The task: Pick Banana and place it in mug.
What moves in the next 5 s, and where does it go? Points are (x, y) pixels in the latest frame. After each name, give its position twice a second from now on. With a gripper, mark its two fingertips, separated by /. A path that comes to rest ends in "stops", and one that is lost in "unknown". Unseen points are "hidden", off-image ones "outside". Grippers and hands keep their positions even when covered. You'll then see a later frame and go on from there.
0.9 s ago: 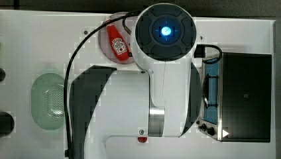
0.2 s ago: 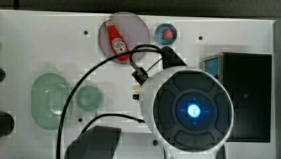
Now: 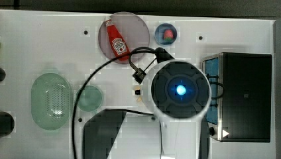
yellow peeled banana: (142, 93) (142, 93) (142, 93) (142, 93) (142, 93) hidden hidden (130, 75) (118, 86) (100, 94) (94, 93)
gripper: (165, 102)/(143, 81) (162, 97)/(141, 89) (159, 94)/(139, 94) (157, 96)/(140, 100) (154, 100)/(139, 103) (151, 94)/(144, 96) (157, 98)/(147, 100) (155, 94)/(143, 96) (121, 97)/(109, 99) (96, 102)/(85, 103) (89, 98)/(80, 98)

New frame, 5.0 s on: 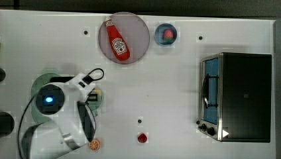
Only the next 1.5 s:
yellow peeled banana: (93, 93) (100, 96) (95, 98) hidden
gripper: (88, 98)/(79, 98) (99, 105)/(86, 105) (99, 104)/(78, 103) (116, 93)/(91, 88)

